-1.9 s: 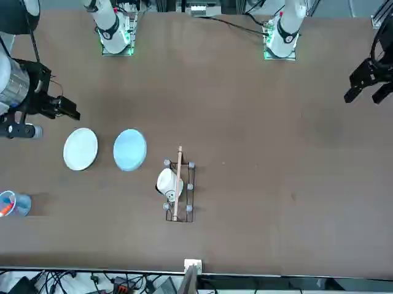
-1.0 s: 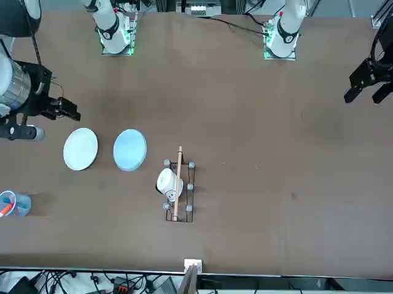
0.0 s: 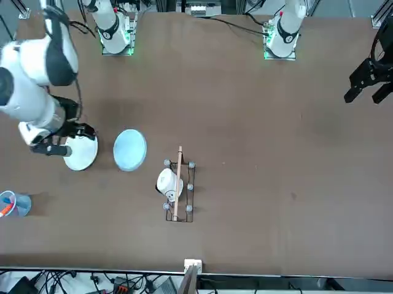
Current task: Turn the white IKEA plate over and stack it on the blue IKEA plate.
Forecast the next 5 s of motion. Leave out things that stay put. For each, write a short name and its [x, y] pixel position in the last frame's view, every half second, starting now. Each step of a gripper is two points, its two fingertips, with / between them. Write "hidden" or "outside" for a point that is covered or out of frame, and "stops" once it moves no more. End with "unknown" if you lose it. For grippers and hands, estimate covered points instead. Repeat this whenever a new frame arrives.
white plate: [80, 149] [80, 149] [80, 149] [80, 149] [80, 148] [80, 145] [77, 144] [72, 145] [87, 144] [114, 139] [130, 136]
left gripper: [95, 137]/[74, 135] [101, 130]/[85, 130] [104, 135]/[90, 134] [105, 138]/[92, 137] [105, 140]/[94, 139] [101, 140]/[95, 139] [96, 139]/[92, 139] [89, 139]/[86, 140] [99, 136]/[97, 138] [120, 129]/[117, 130] [133, 123]/[131, 125]

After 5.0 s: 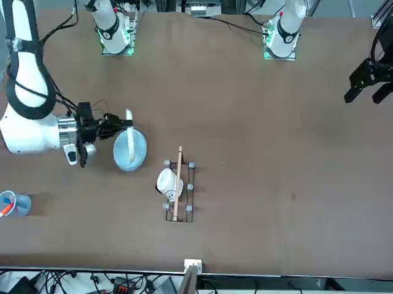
white plate: [130, 136] [142, 134] [144, 136] [146, 138] [146, 139] [144, 137] [141, 137] [138, 137] [135, 137] [131, 140] [130, 144]
left gripper: [133, 123]/[131, 125] [139, 118]/[138, 121] [140, 118]/[138, 122] [140, 118]/[139, 122] [139, 118]/[138, 121] [136, 117]/[135, 120] [133, 116]/[132, 120] [130, 116]/[128, 120] [126, 117]/[125, 121] [120, 121]/[119, 125] [114, 122]/[113, 131]

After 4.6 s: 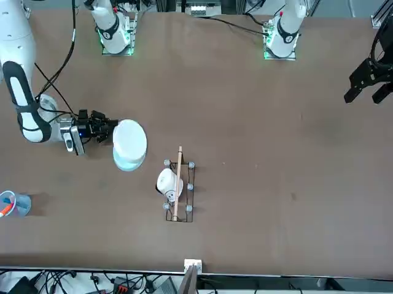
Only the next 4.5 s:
white plate: [130, 141] [130, 145] [130, 150] stops
left gripper: [119, 122]/[118, 126] [112, 123]/[112, 133] [105, 123]/[106, 141] [82, 126]/[79, 145] [65, 128]/[55, 144] [64, 124]/[46, 131] [55, 108]/[32, 110] [51, 104]/[26, 105] [47, 99]/[21, 100] [45, 96]/[18, 97]

